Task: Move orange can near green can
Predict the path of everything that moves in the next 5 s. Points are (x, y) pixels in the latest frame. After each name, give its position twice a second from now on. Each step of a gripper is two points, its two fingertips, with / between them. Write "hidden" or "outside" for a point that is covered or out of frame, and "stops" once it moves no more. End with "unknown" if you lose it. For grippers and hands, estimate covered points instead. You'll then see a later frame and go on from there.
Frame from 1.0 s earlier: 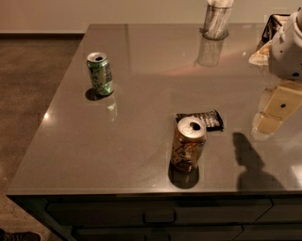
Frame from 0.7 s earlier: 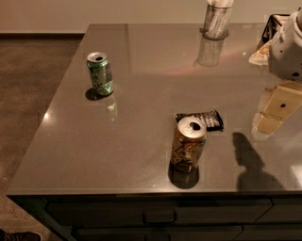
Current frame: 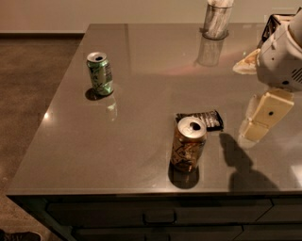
orange can: (188, 144) (188, 144) (188, 144) (188, 144) (188, 144) (186, 143) (175, 125) (158, 106) (141, 92) (131, 83) (122, 78)
robot gripper: (244, 145)/(234, 69) (232, 160)/(221, 83) (221, 170)/(209, 92) (209, 175)/(197, 101) (196, 173)/(186, 111) (187, 154)/(180, 120) (173, 134)/(170, 103) (155, 112)/(156, 84) (134, 96)/(138, 72) (122, 86)/(127, 64) (111, 79)/(117, 59)

